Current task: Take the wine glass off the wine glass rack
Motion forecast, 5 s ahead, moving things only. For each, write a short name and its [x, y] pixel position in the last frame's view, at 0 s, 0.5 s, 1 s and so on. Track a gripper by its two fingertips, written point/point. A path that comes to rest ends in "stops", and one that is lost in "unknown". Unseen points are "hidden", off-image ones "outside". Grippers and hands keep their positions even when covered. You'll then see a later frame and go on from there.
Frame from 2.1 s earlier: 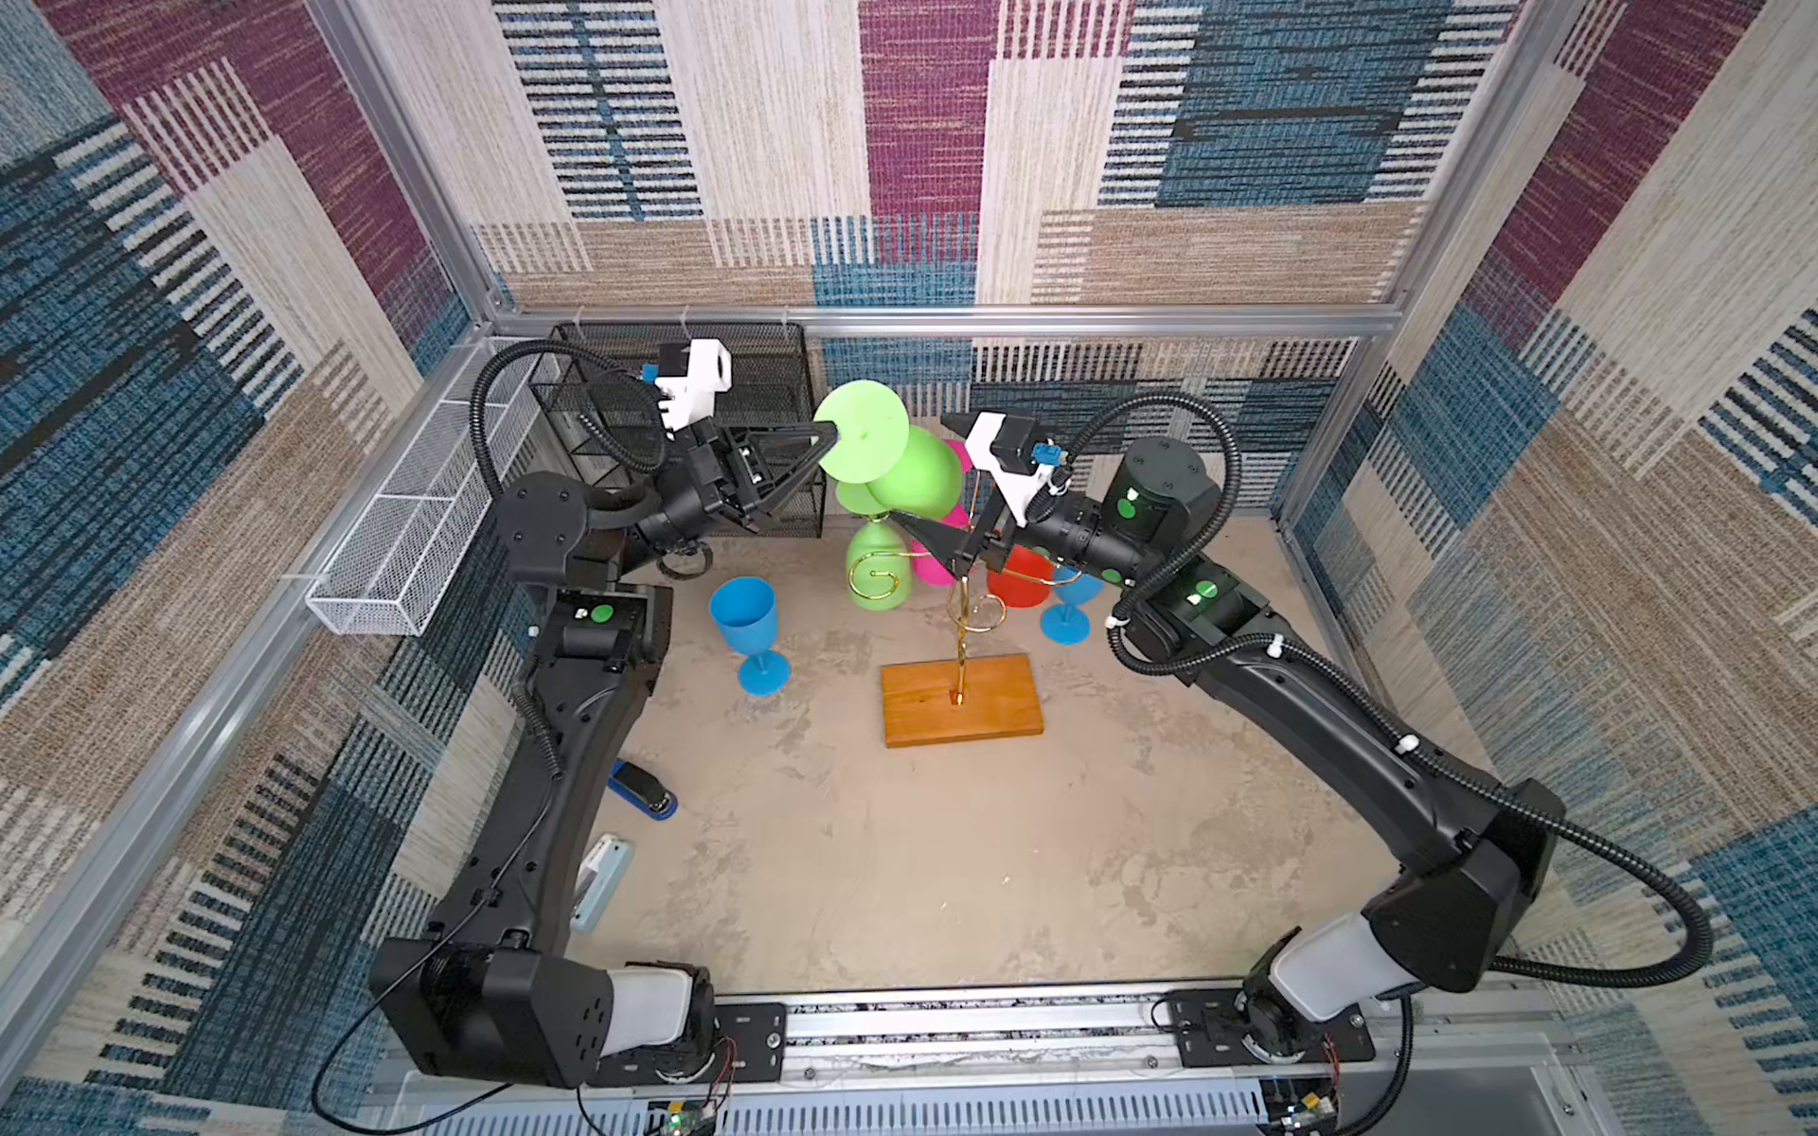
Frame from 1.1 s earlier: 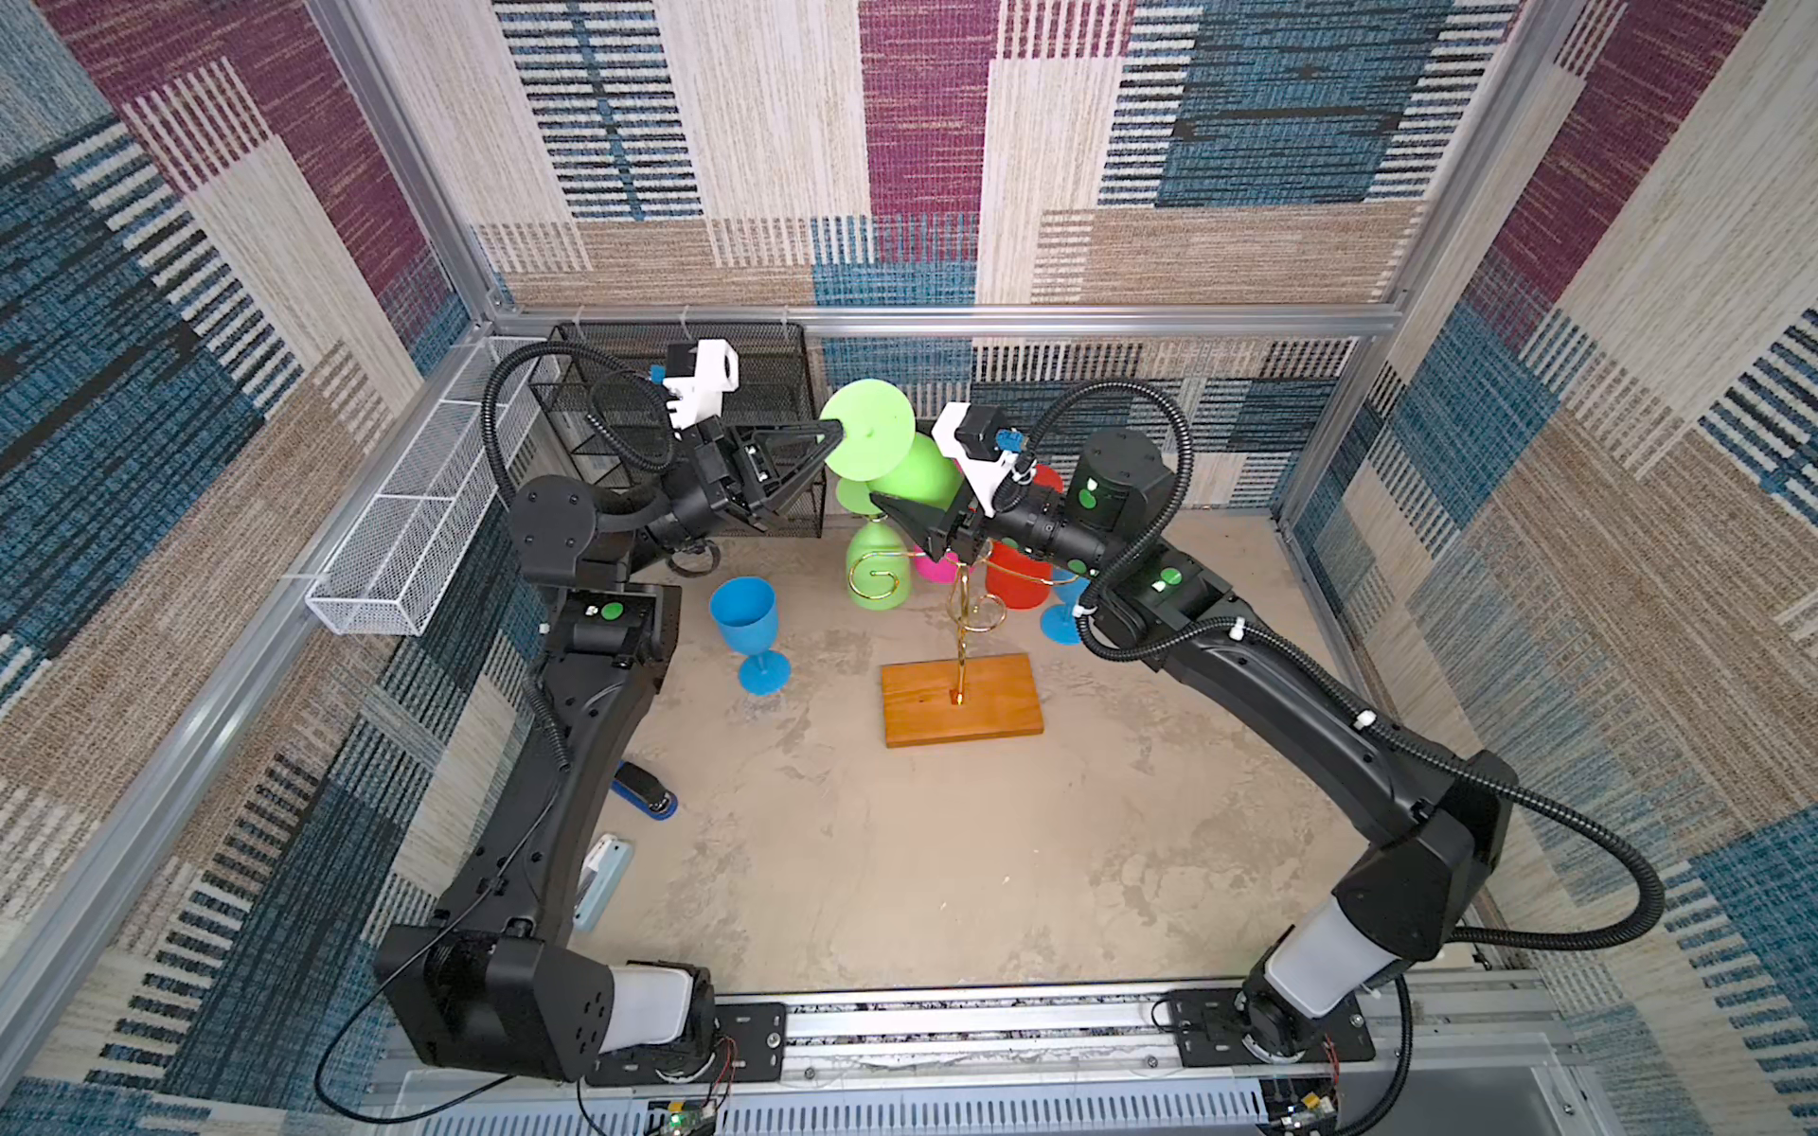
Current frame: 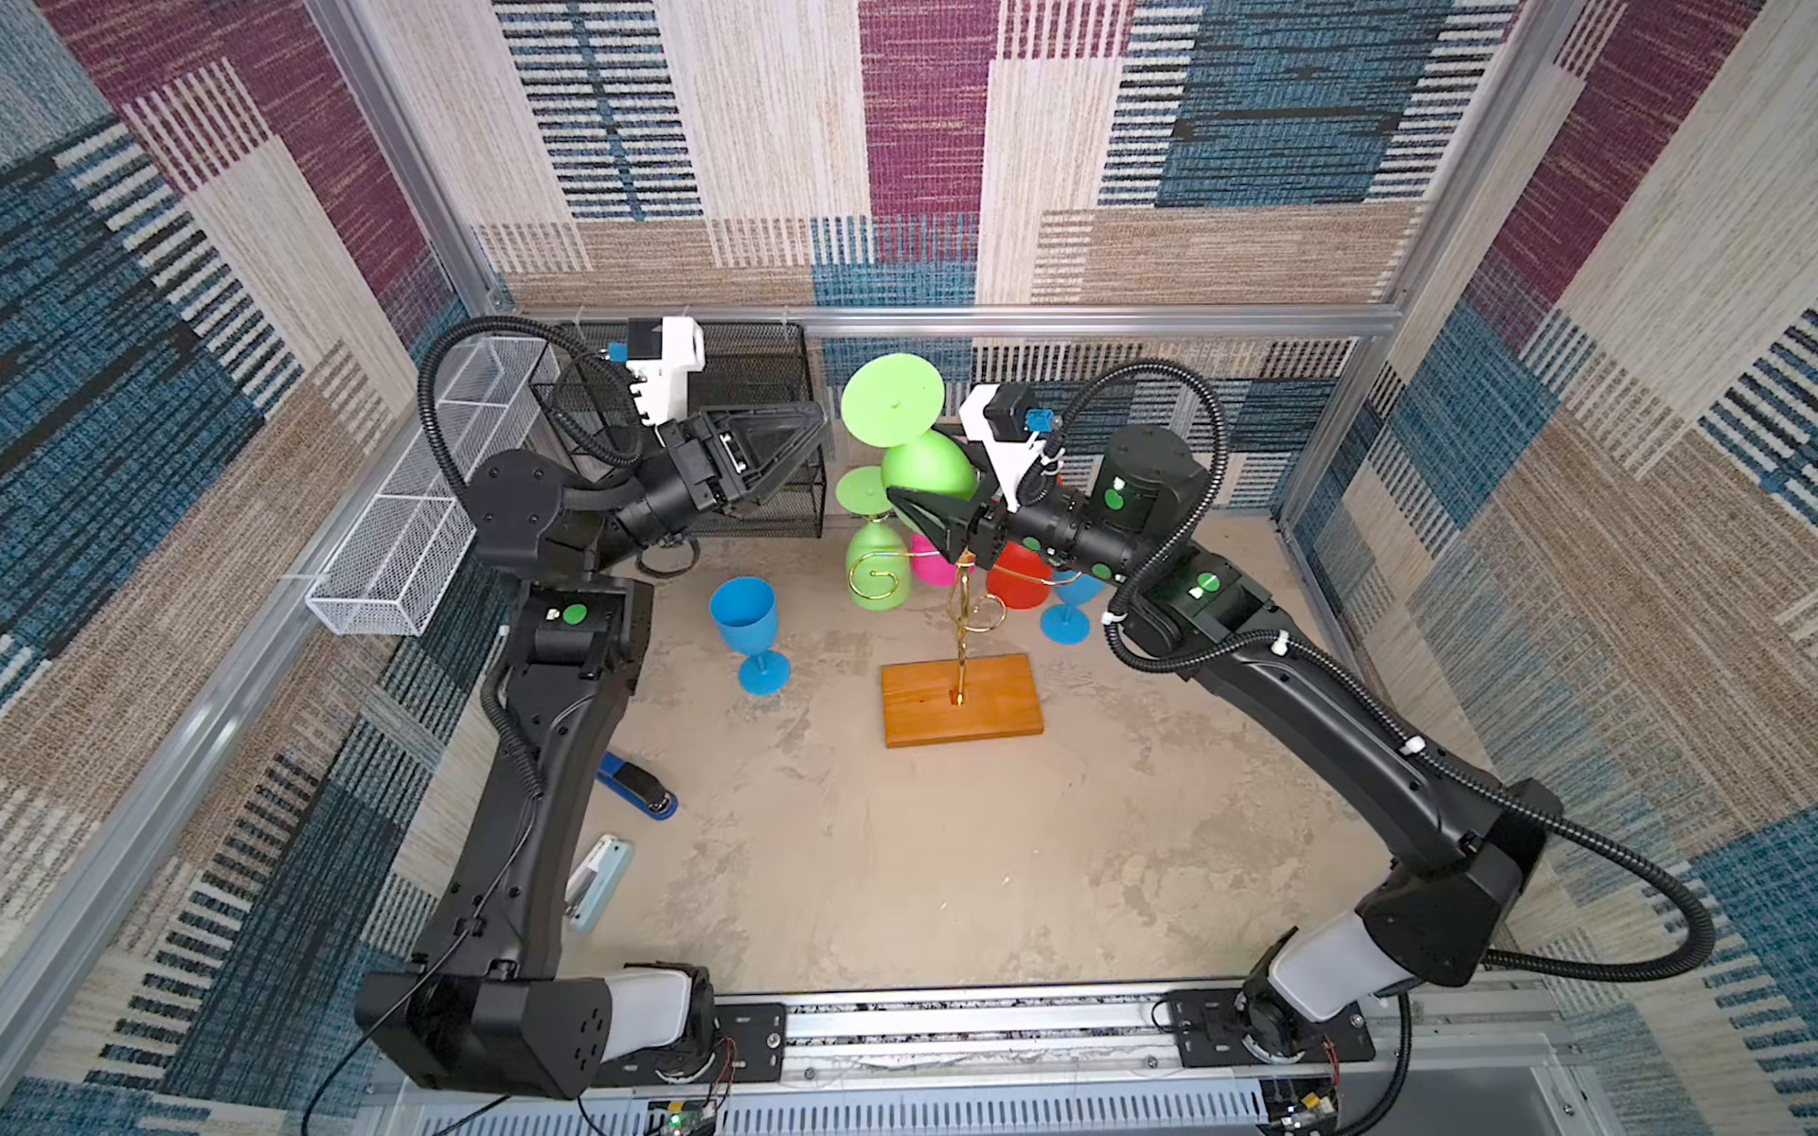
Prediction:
green plastic wine glass: [920, 457] [940, 469] [960, 480] [943, 498] [932, 509] [931, 517] [939, 520] [943, 516] [929, 495] stops
robot's left gripper: [824, 421]/[820, 413] [779, 458]/[807, 474] [823, 438]/[845, 470] [845, 433]/[867, 469] [861, 436]/[876, 463] [872, 451]/[873, 453] [867, 449]/[869, 453] [839, 436]/[841, 439] [823, 450]/[825, 452] stops
robot's right gripper: [890, 490]/[933, 433] [929, 491]/[979, 443] [936, 523]/[983, 477] [915, 534]/[957, 489] [907, 549]/[946, 504] [905, 552]/[944, 508] [921, 554]/[963, 503] [1013, 548]/[1068, 476] [1054, 542]/[1095, 492] [1000, 514]/[1030, 477] [965, 479]/[968, 476]

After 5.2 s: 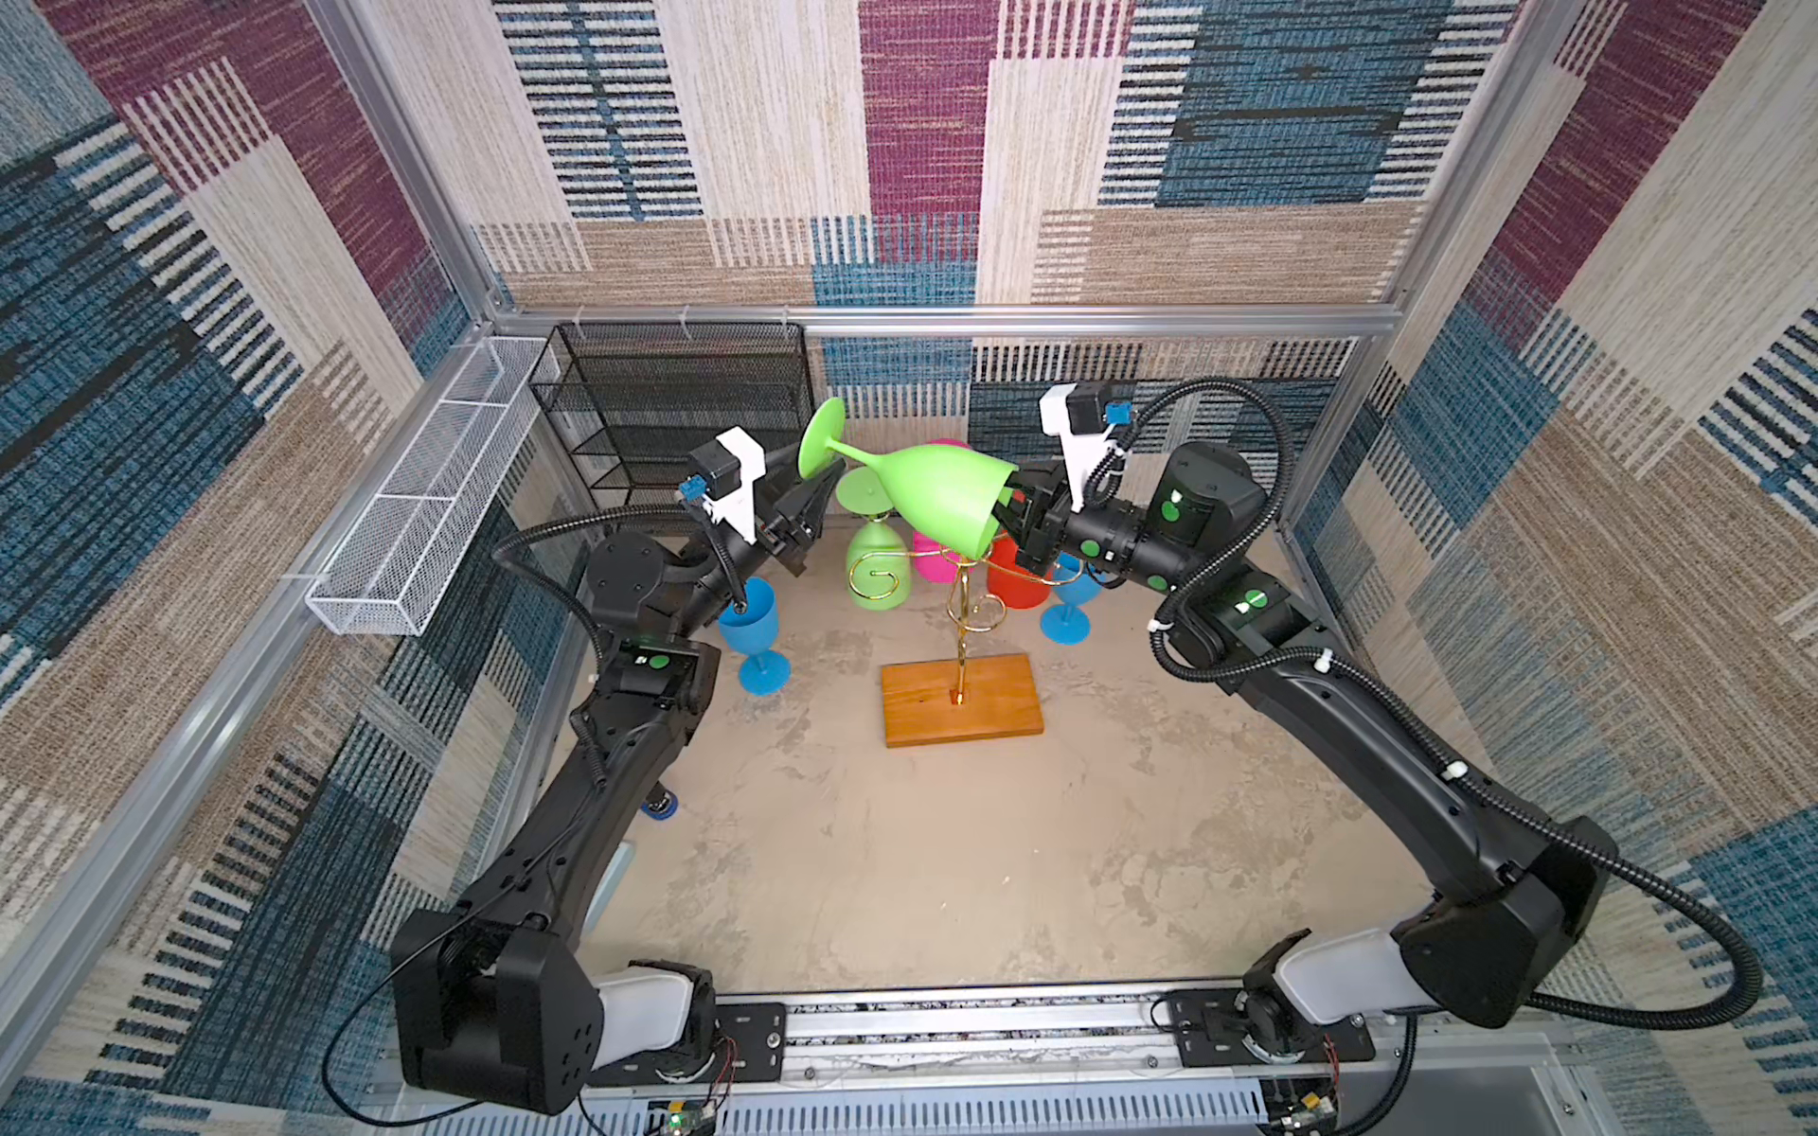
green plastic wine glass: [929, 486] [1043, 527] [1158, 568] [1180, 580] [1173, 593] [1171, 584] stops
robot's left gripper: [817, 441]/[842, 463] [747, 442]/[826, 488] [646, 508]/[724, 514] [653, 508]/[727, 520] [627, 520]/[706, 521] [622, 527]/[701, 527] [615, 526]/[694, 523] [707, 506]/[748, 499] [809, 517]/[838, 504] [832, 506]/[856, 491] [841, 499]/[854, 490]
robot's right gripper: [965, 476]/[968, 473] [1177, 378]/[1182, 378] [1248, 553]/[1253, 553] [1217, 573]/[1222, 573] [1206, 600]/[1210, 600] [1196, 592]/[1221, 591] [1189, 539]/[1226, 539] [1170, 484]/[1238, 484] [1161, 488]/[1217, 479] [1161, 500]/[1214, 488] [1158, 507]/[1209, 495]

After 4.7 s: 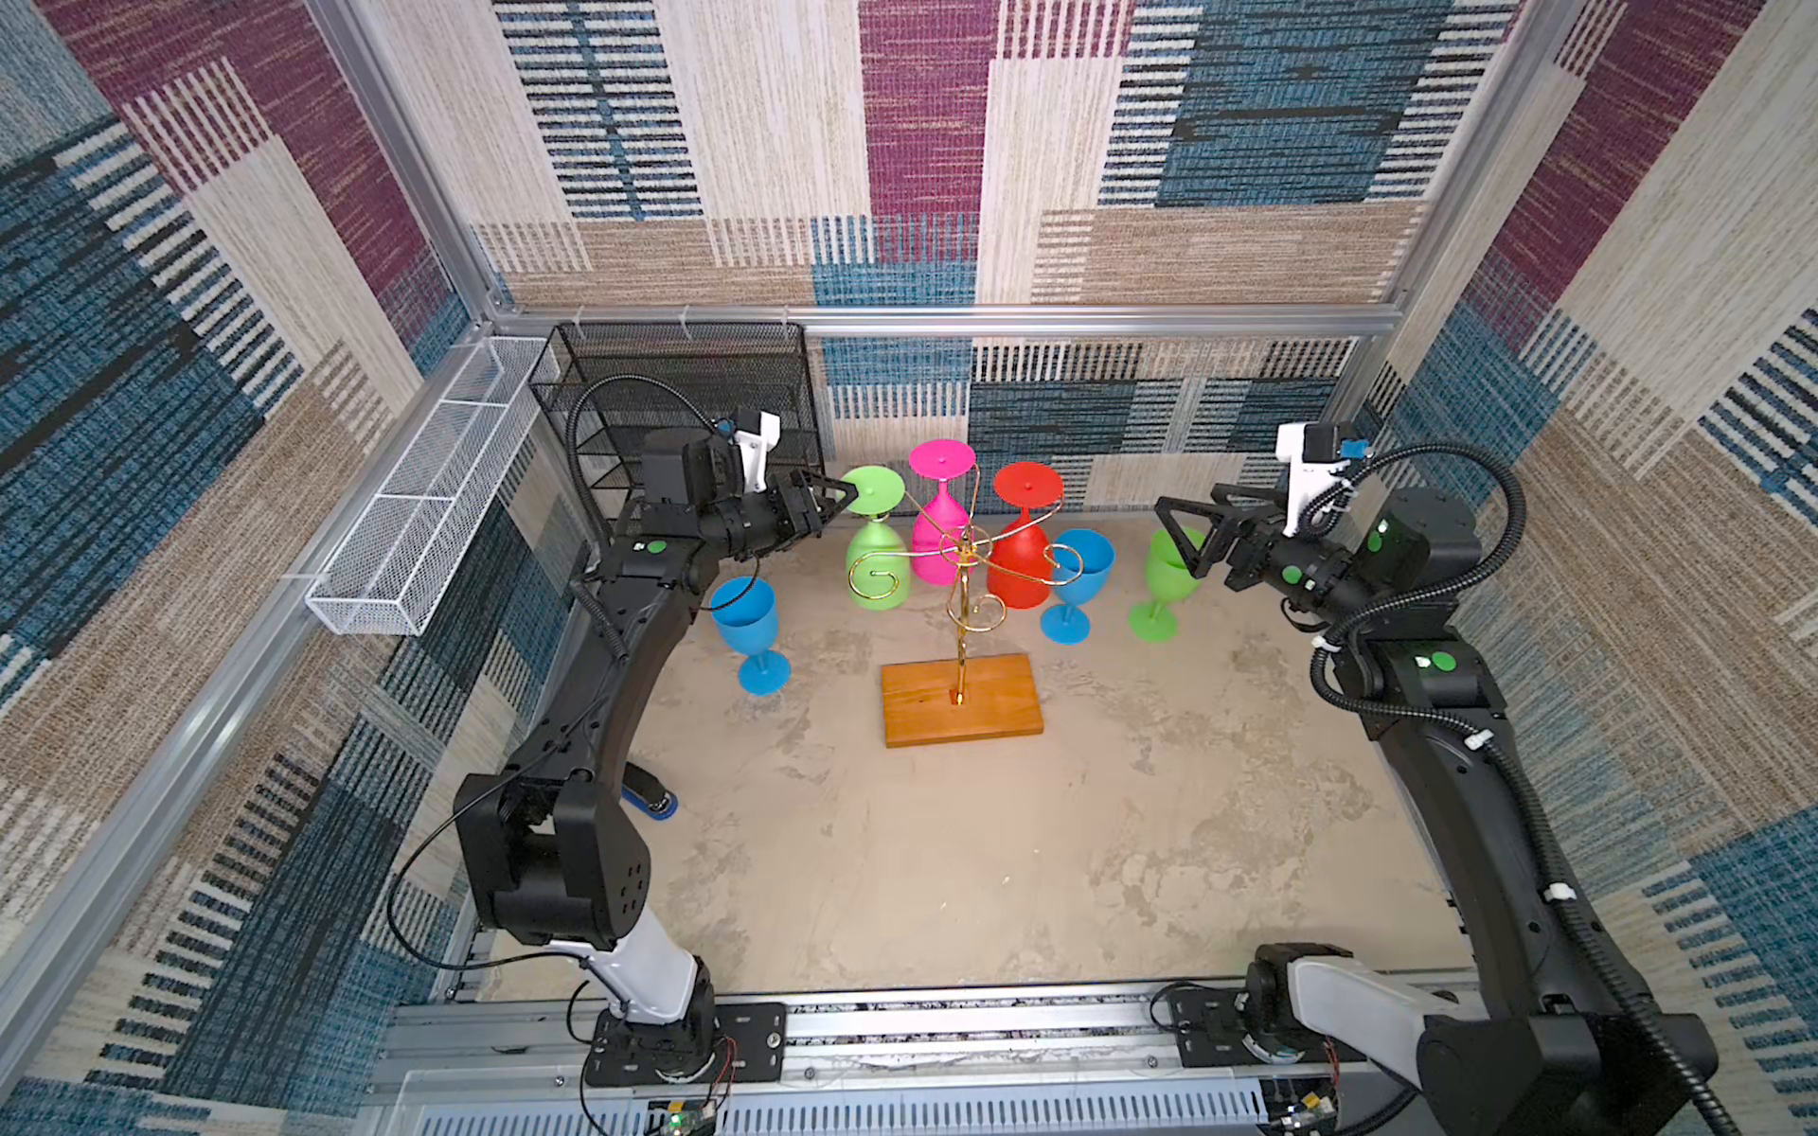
robot's left gripper: [836, 504]/[856, 491] [845, 494]/[854, 488] [850, 487]/[852, 485] [850, 480]/[851, 479] [849, 472]/[850, 471] [861, 471]/[861, 470] [864, 482]/[864, 481] [866, 481]/[866, 480] [874, 486]/[874, 485] [872, 502]/[872, 501] [825, 509]/[825, 508]

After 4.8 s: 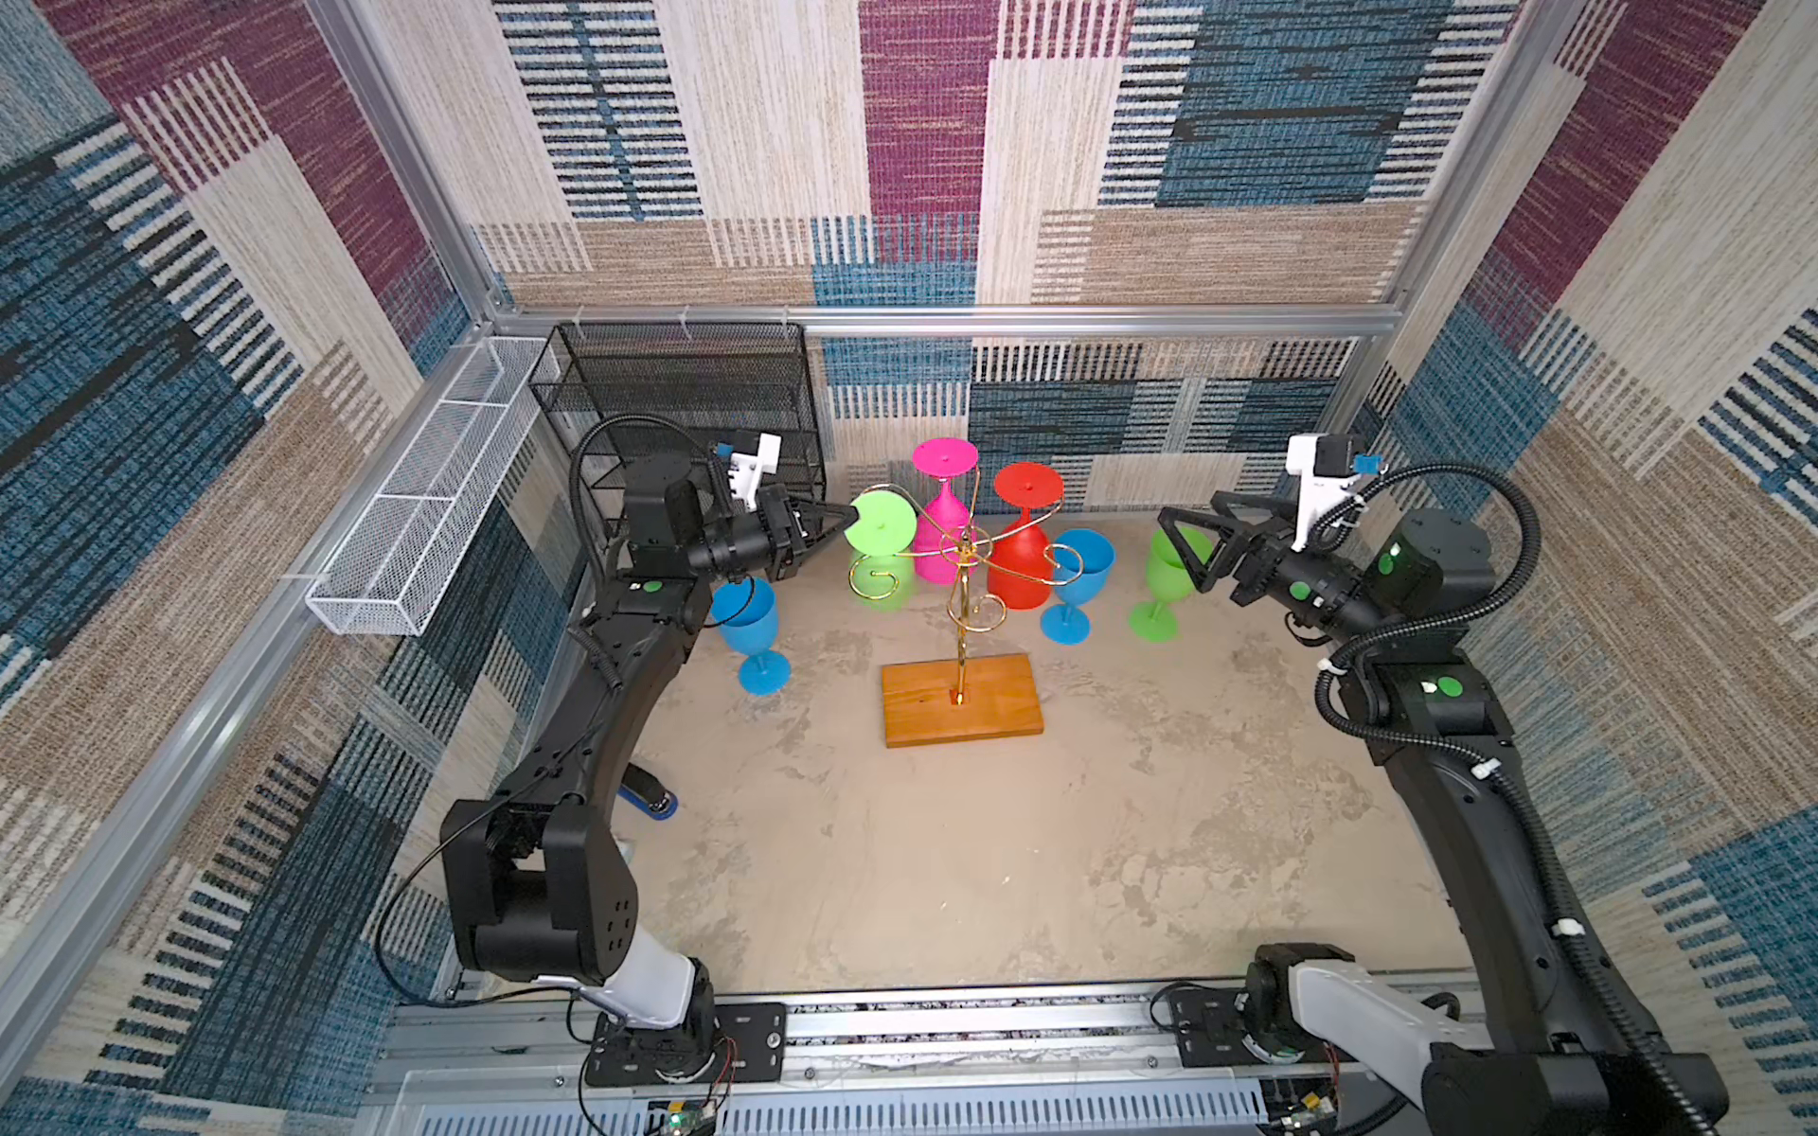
green plastic wine glass: [881, 554] [807, 531] [773, 435] [845, 422] [908, 412] [926, 414] [927, 412] [930, 414] [946, 415] [983, 417] [972, 451]
robot's left gripper: [855, 514]/[855, 514] [776, 494]/[777, 494] [731, 402]/[731, 402] [779, 375]/[779, 374] [845, 370]/[845, 369] [860, 371]/[860, 369] [862, 371]/[862, 370] [862, 370]/[861, 369] [853, 377]/[844, 357] [808, 391]/[829, 404] [860, 392]/[882, 423]
robot's right gripper: [1164, 512]/[1213, 498] [1164, 512]/[1213, 498] [1111, 502]/[1165, 465] [1020, 530]/[1071, 447] [945, 501]/[997, 410] [908, 465]/[962, 379] [891, 452]/[944, 376] [897, 455]/[940, 392] [905, 450]/[949, 392] [945, 456]/[995, 408] [959, 500]/[1007, 457]

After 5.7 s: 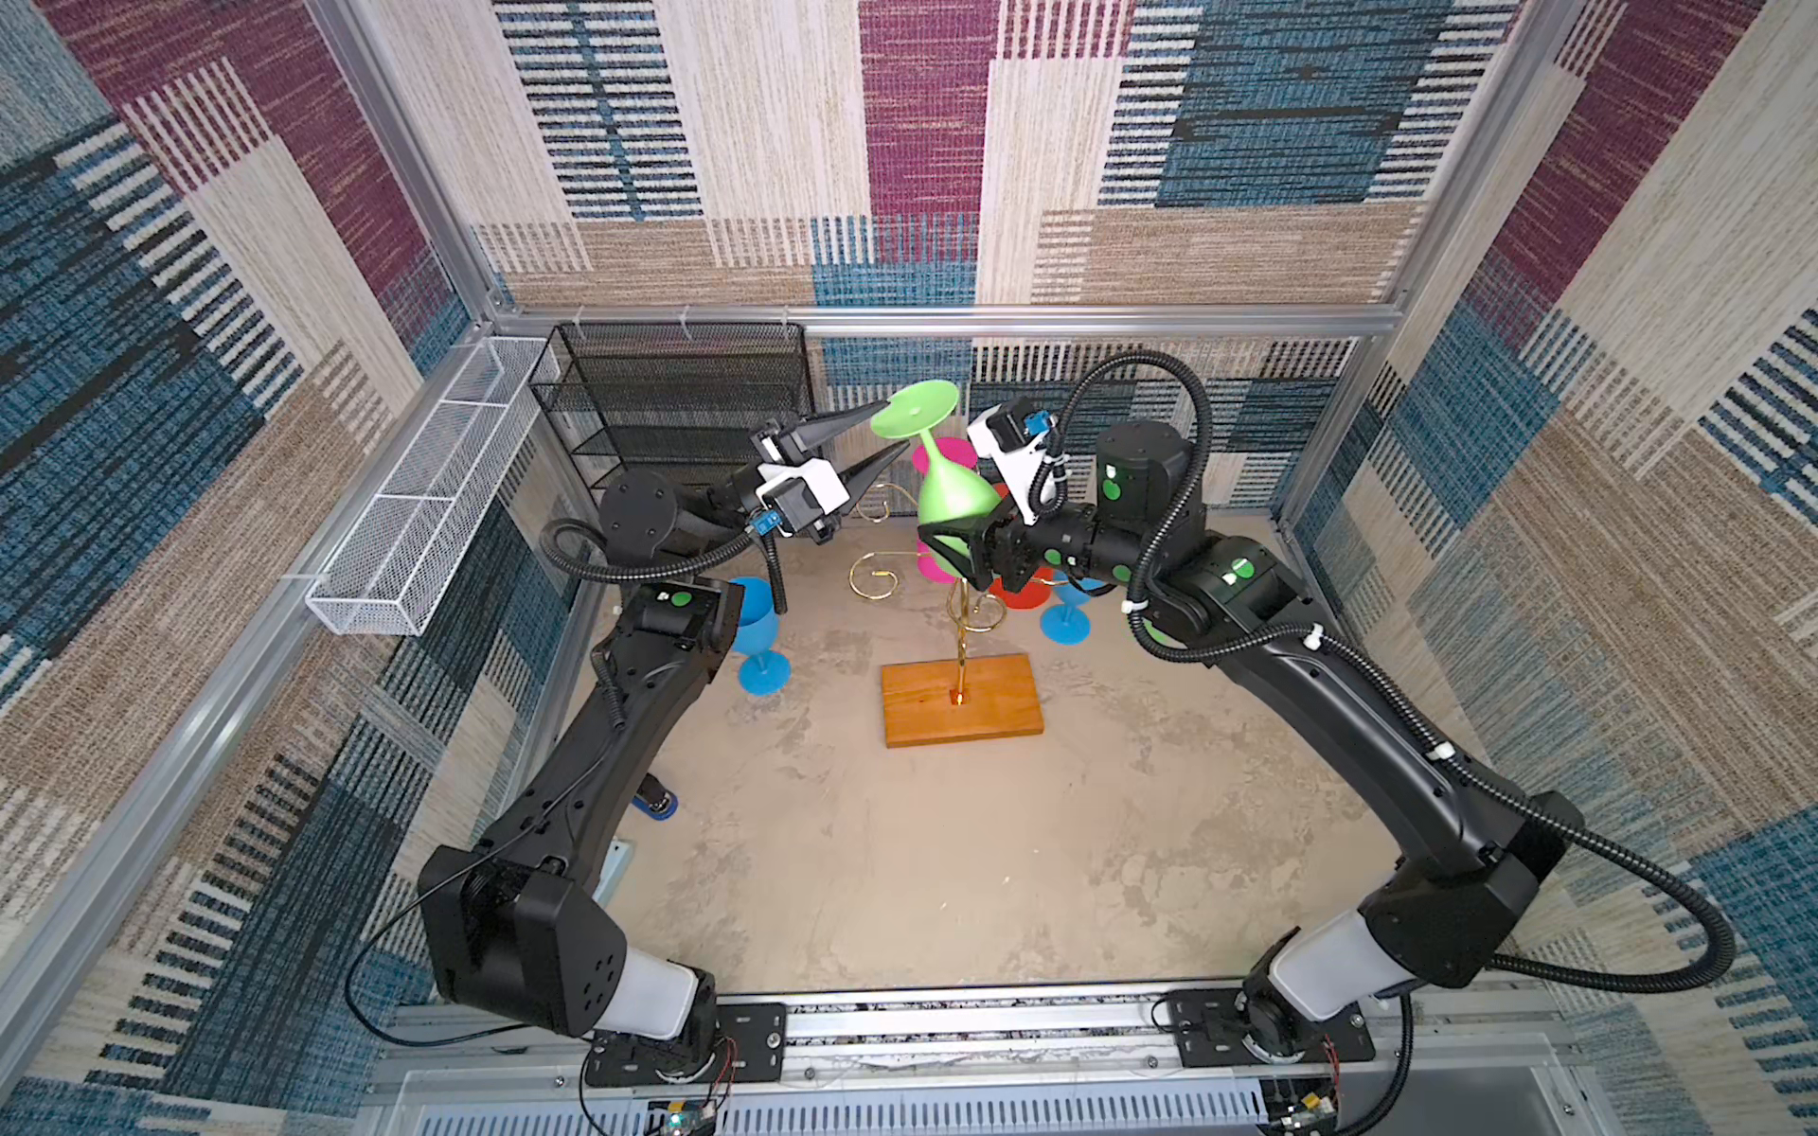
green plastic wine glass: [949, 491] [949, 497] [947, 467] [929, 437] [937, 454] [946, 477] [955, 479] [1009, 459] [1149, 512] [1187, 645] [1177, 673]
robot's left gripper: [886, 404]/[907, 441] [898, 426]/[900, 431] [873, 400]/[876, 404] [823, 385]/[826, 387] [828, 398]/[831, 400] [841, 410]/[844, 412] [849, 412]/[851, 414] [827, 401]/[862, 436] [772, 369]/[823, 399] [753, 370]/[806, 398] [756, 381]/[812, 411]
robot's right gripper: [920, 532]/[962, 490] [914, 542]/[955, 499] [946, 535]/[1003, 474] [1060, 554]/[1120, 495] [1025, 510]/[1075, 466] [990, 476]/[1026, 445] [993, 464]/[995, 461] [1048, 451]/[1052, 448] [1273, 510]/[1279, 510] [1225, 663]/[1230, 664] [1211, 671]/[1216, 672]

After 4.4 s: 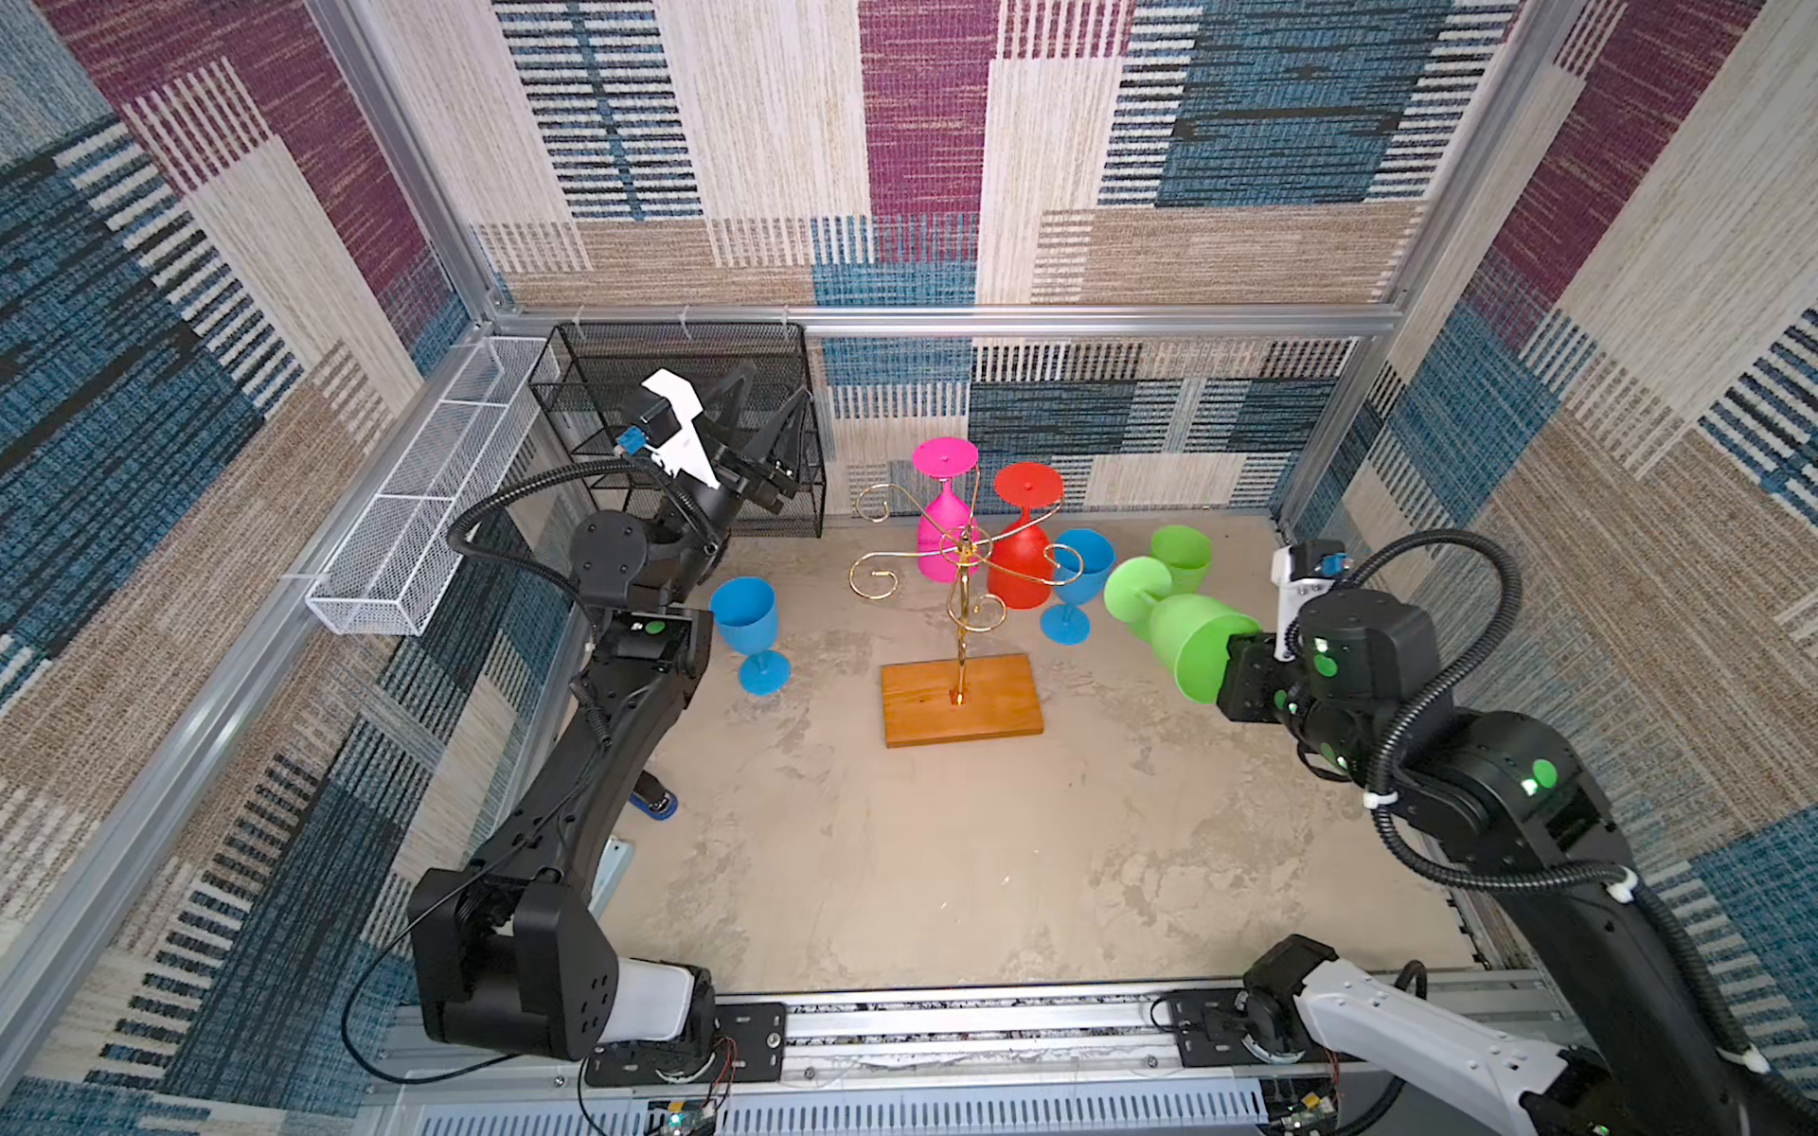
green plastic wine glass: [1190, 633] [1177, 676] [1172, 664] [1139, 659] [1117, 660] [1100, 653] stops
robot's left gripper: [751, 367]/[805, 394] [752, 379]/[807, 409] [776, 390]/[835, 424] [760, 388]/[822, 417] [754, 390]/[817, 416] [747, 389]/[811, 414] [758, 358]/[813, 379] [843, 387]/[872, 396] [877, 429]/[895, 424] [877, 431]/[894, 424] [833, 407]/[859, 407]
robot's right gripper: [1231, 642]/[1237, 643] [1208, 677]/[1214, 678] [1219, 671]/[1224, 672] [1175, 653]/[1180, 653] [1149, 660]/[1154, 660] [1129, 643]/[1151, 642] [1112, 567]/[1174, 567] [1121, 519]/[1193, 516] [1112, 523]/[1179, 515] [1089, 488]/[1138, 486] [1060, 469]/[1096, 468]

